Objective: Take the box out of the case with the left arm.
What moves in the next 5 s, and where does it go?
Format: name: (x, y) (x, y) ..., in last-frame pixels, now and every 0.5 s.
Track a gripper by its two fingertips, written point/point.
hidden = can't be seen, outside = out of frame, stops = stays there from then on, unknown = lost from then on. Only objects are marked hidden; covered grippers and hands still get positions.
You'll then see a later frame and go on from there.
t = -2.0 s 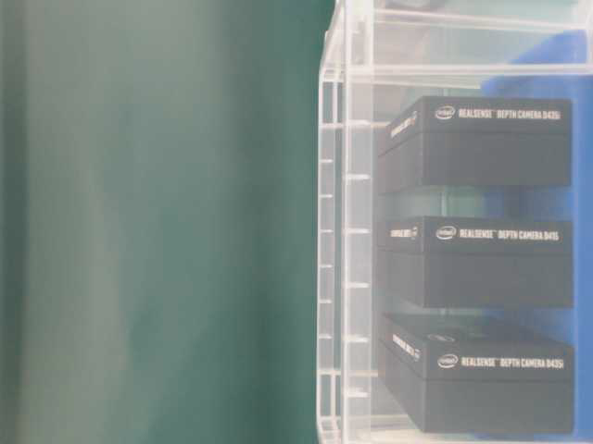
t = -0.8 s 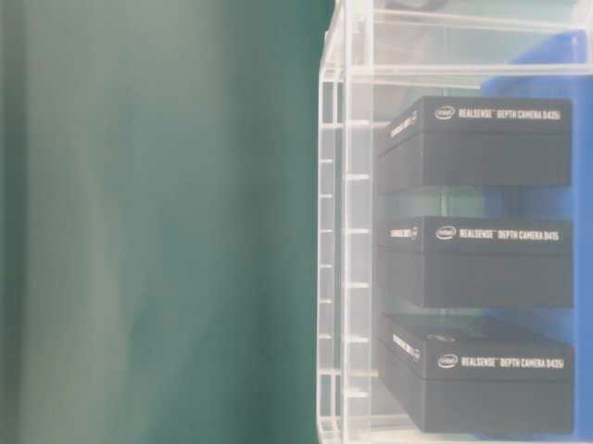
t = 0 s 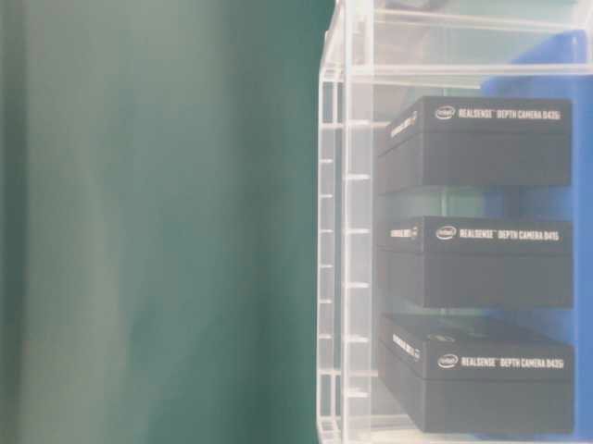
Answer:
robot's left gripper: outside outside outside outside outside outside outside outside outside outside outside/(218, 435)

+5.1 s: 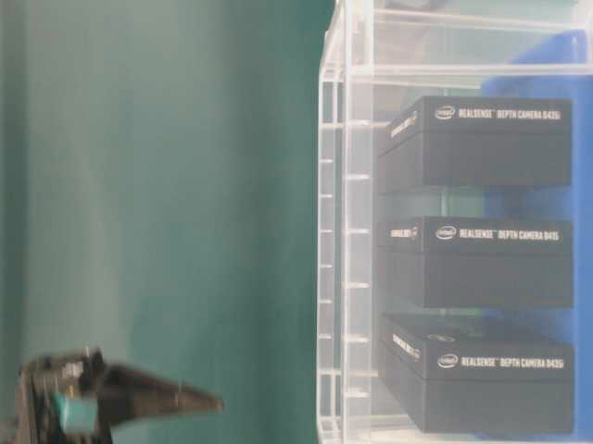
robot's left gripper: outside/(215, 402) (248, 372)/(234, 268) (265, 300)/(250, 195) (270, 298)/(256, 194) (277, 304)/(265, 199) (283, 309)/(272, 204) (312, 317)/(305, 213) (363, 300)/(356, 198) (371, 304)/(364, 201) (410, 314)/(404, 211) (435, 315)/(426, 212)

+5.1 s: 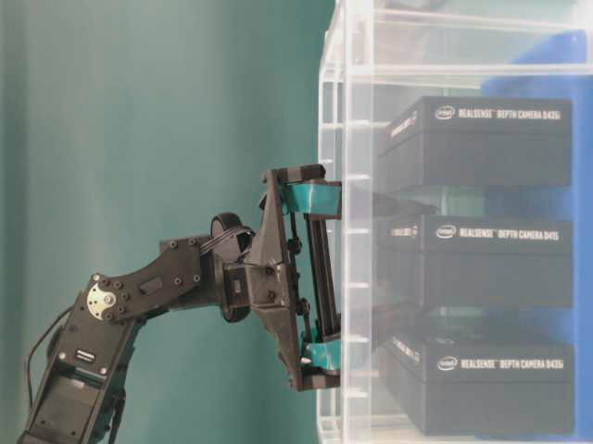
black RealSense D415 box: (475, 262) (432, 265) (388, 269) (327, 277) (240, 292) (197, 299) (197, 298) (174, 307) (138, 335) (204, 368) (473, 368)
robot's left gripper: (434, 313)/(425, 212) (429, 278)/(419, 214) (389, 299)/(385, 234) (263, 302)/(259, 235) (177, 322)/(168, 254) (176, 323)/(167, 254) (175, 322)/(166, 253) (166, 321)/(156, 245) (118, 364)/(100, 253) (133, 399)/(117, 275) (355, 390)/(341, 269)

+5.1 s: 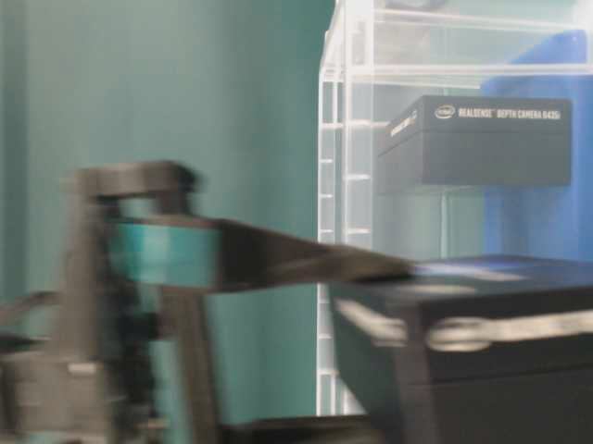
black RealSense D415 box: (510, 368) (583, 371) (588, 341) (587, 313) stops
robot's left gripper: (392, 395)/(379, 275) (574, 403)/(559, 283) (591, 375)/(571, 257) outside/(573, 216) (511, 393)/(474, 210) (424, 361)/(380, 184) outside/(327, 290) outside outside outside outside

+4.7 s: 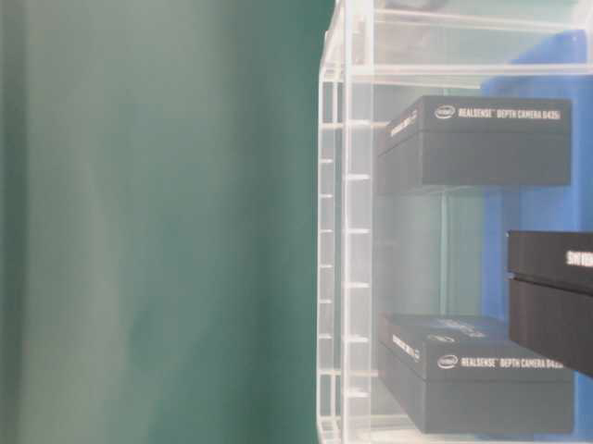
robot's left gripper: outside outside outside outside outside outside/(243, 361) (259, 428)/(246, 318) (259, 428)/(245, 318) (259, 428)/(246, 319) (260, 427)/(247, 318) (297, 428)/(291, 321)

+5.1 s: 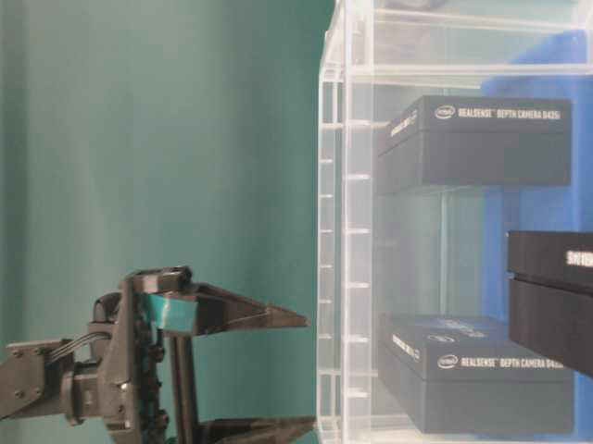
black RealSense D435i box: (474, 374) (474, 374) (474, 374) (473, 371) (472, 368) (446, 367) (318, 372) (227, 391) stops
robot's left gripper: (304, 425)/(298, 318) (366, 419)/(362, 315) (404, 414)/(404, 311) (414, 411)/(413, 312) (416, 389)/(413, 324) (401, 390)/(400, 323) (287, 382)/(282, 312) (188, 418)/(182, 346) stops

